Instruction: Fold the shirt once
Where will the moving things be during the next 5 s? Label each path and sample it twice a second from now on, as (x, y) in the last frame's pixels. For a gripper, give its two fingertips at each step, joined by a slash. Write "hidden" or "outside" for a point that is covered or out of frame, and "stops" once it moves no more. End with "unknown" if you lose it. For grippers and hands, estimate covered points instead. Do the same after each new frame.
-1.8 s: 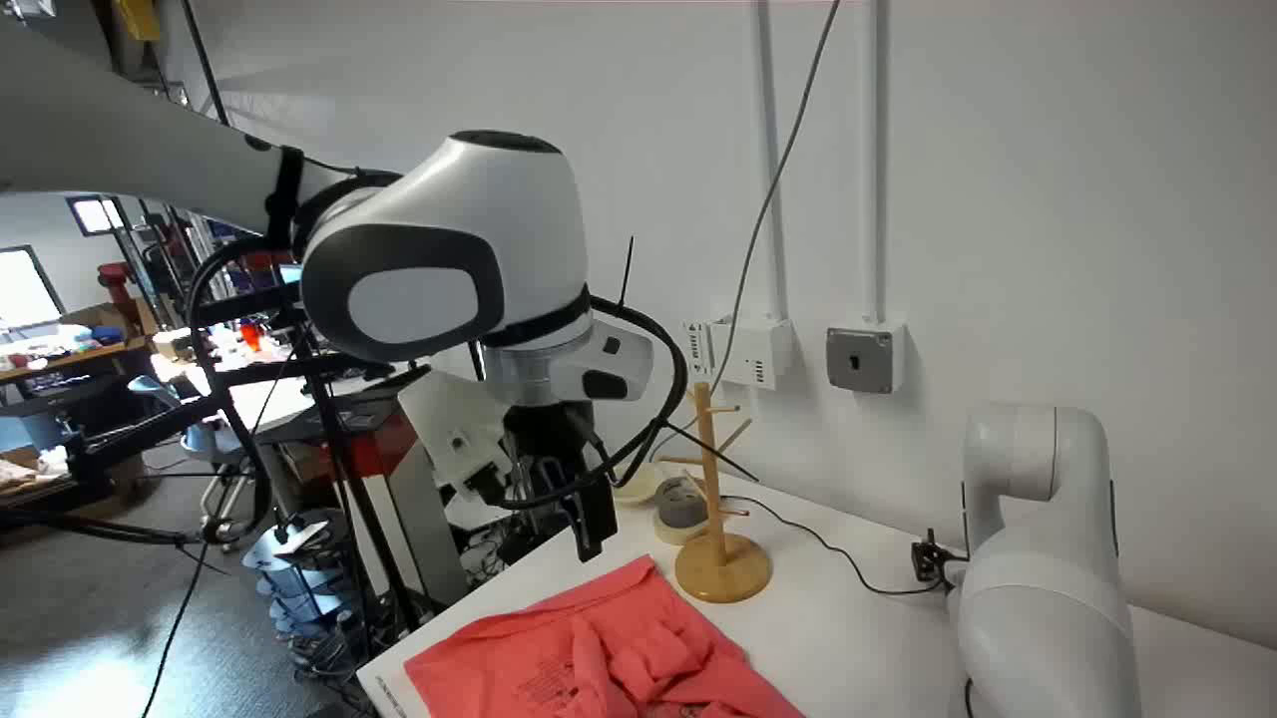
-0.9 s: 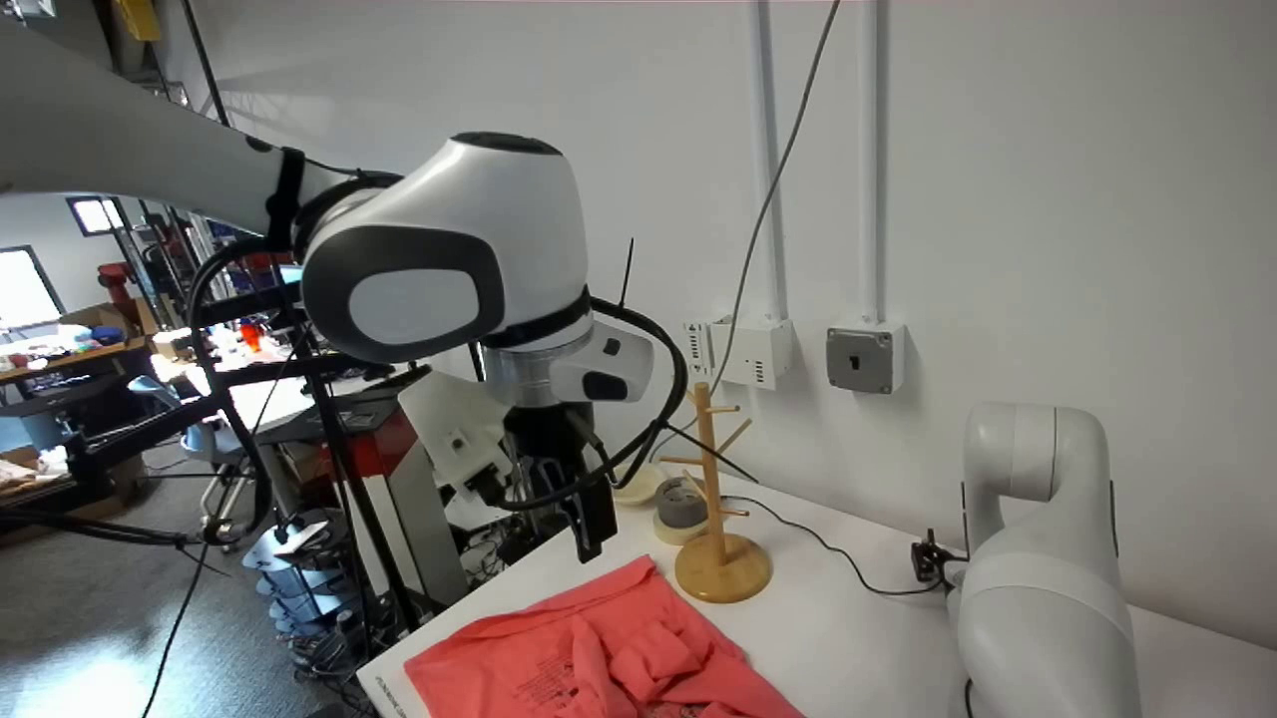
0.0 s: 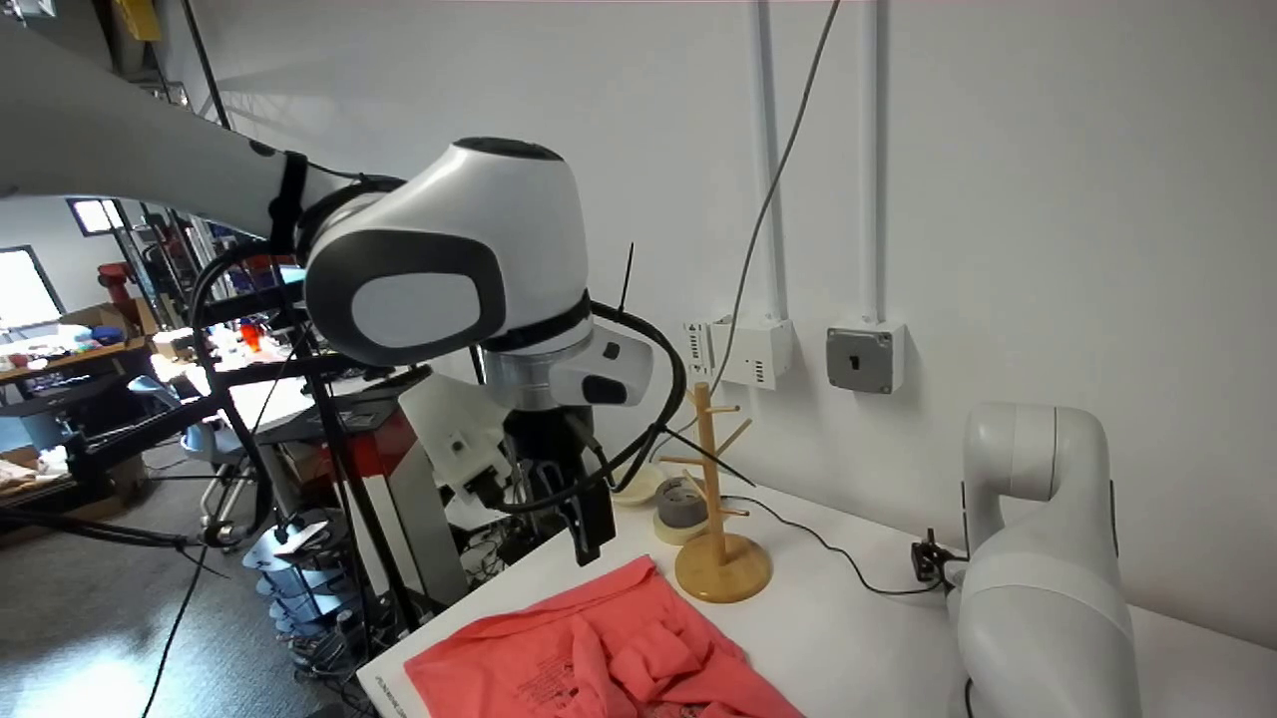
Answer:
gripper: (589, 560)/(546, 507) (588, 590)/(549, 533) (575, 604)/(538, 547) (574, 592)/(539, 543) (573, 587)/(538, 540) (574, 590)/(539, 545) (599, 581)/(562, 546) (611, 556)/(574, 527) (614, 558)/(576, 529) (650, 579)/(608, 555) (659, 585)/(617, 565)

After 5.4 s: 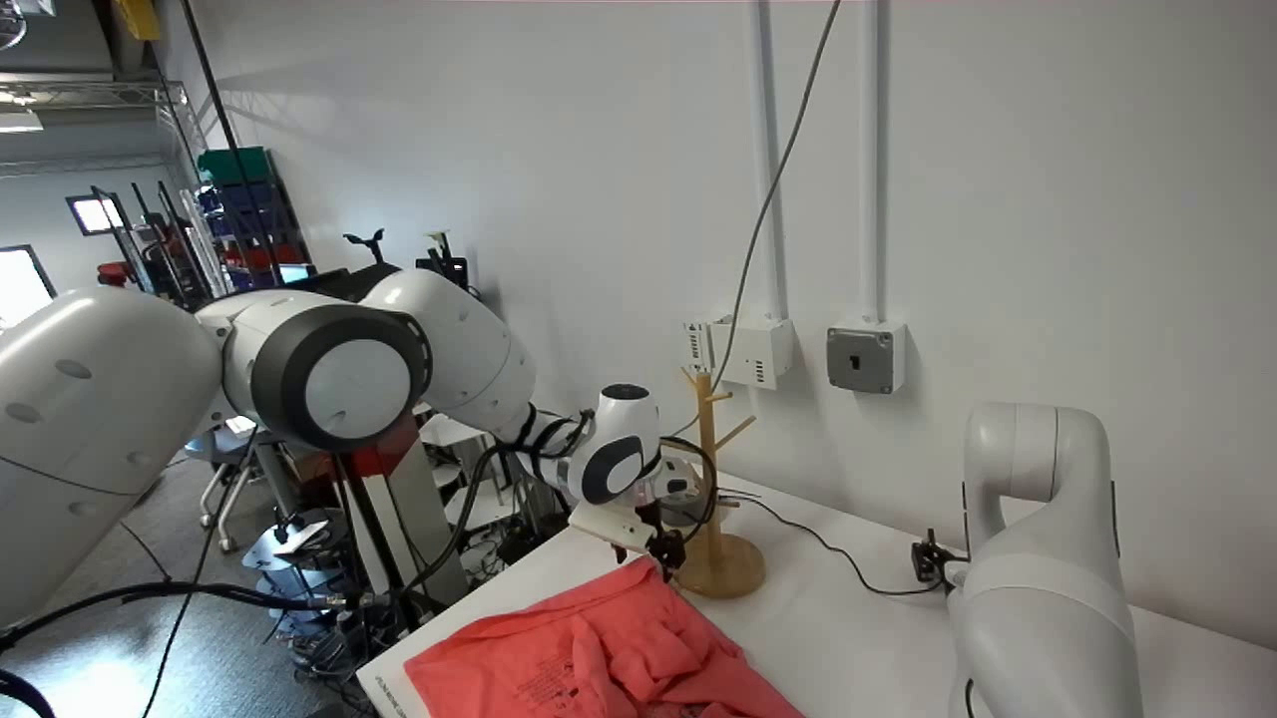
gripper: (667, 579)/(625, 562) (680, 573)/(638, 558) (652, 572)/(613, 554) (627, 569)/(590, 551) (602, 594)/(567, 573) (617, 614)/(581, 590) (649, 597)/(612, 580) (653, 586)/(616, 573) (652, 568)/(634, 563) (644, 560)/(643, 560) (628, 551)/(627, 550)

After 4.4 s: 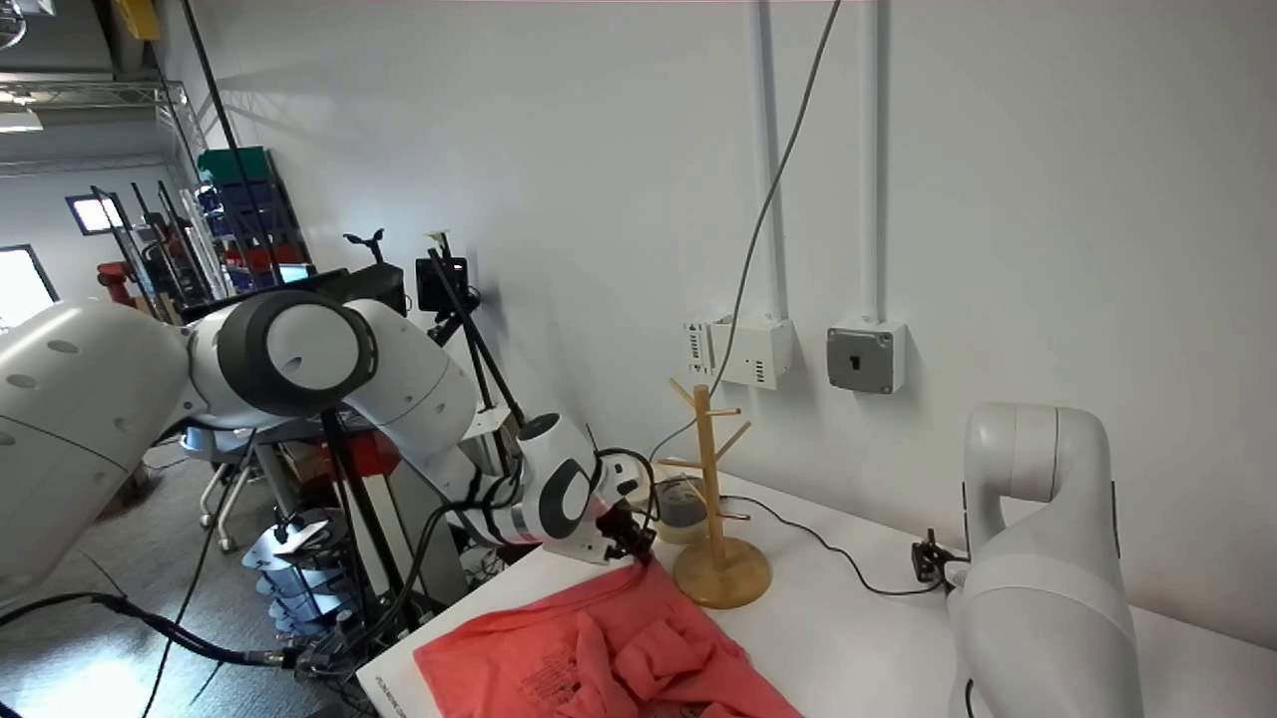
red shirt: (605, 656) (605, 652) (609, 653) (621, 661) (639, 667) (652, 671) stops
gripper: (647, 560)/(645, 560) (628, 555)/(627, 555) (662, 546)/(661, 546) (689, 574)/(687, 574) (723, 589)/(722, 589) (753, 612)/(752, 612) (737, 672)/(725, 665) (697, 644)/(670, 626) (627, 619)/(603, 593) (607, 621)/(583, 589) (593, 615)/(566, 585)

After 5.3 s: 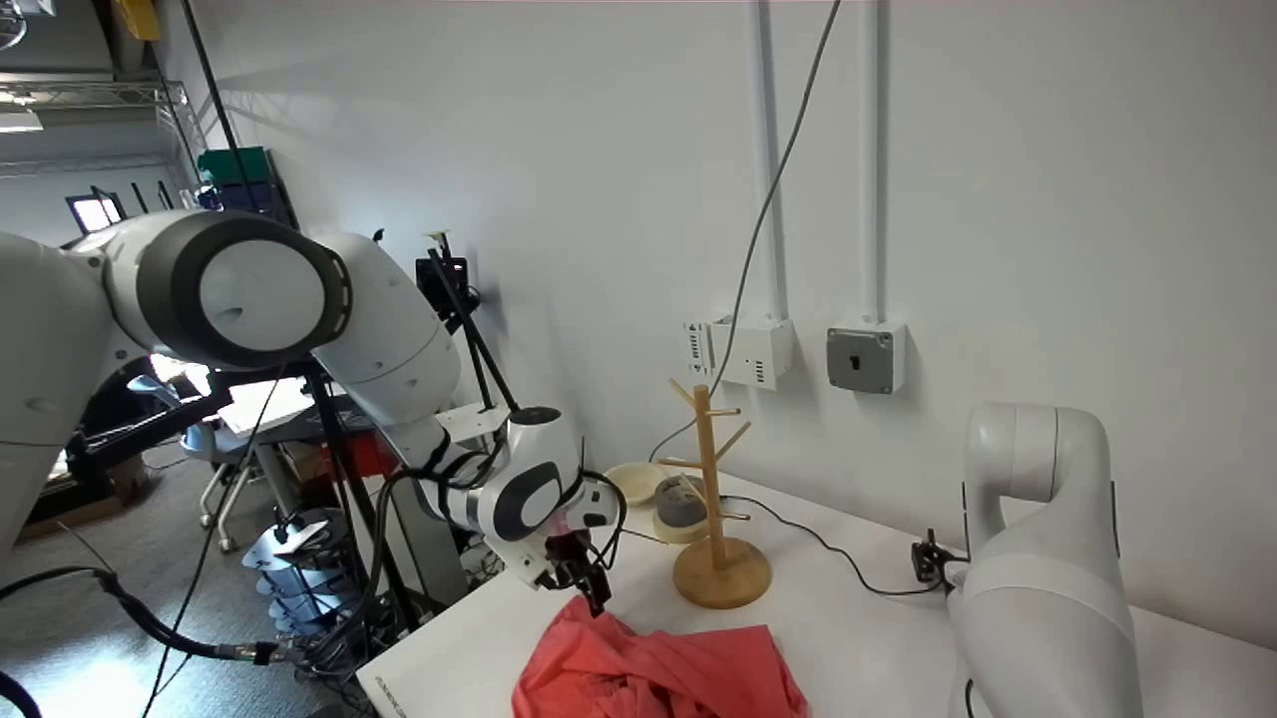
red shirt: (654, 672) (654, 672) (654, 671) (654, 669) (655, 667) (658, 670) (672, 679) (681, 682) stops
gripper: (597, 611)/(566, 583) (599, 623)/(567, 595) (595, 621)/(574, 603) (589, 605)/(586, 602) (607, 593)/(604, 590) (598, 618)/(596, 615) (556, 692)/(556, 687) outside/(539, 697) outside/(540, 667) (561, 704)/(544, 652) (583, 694)/(550, 651)

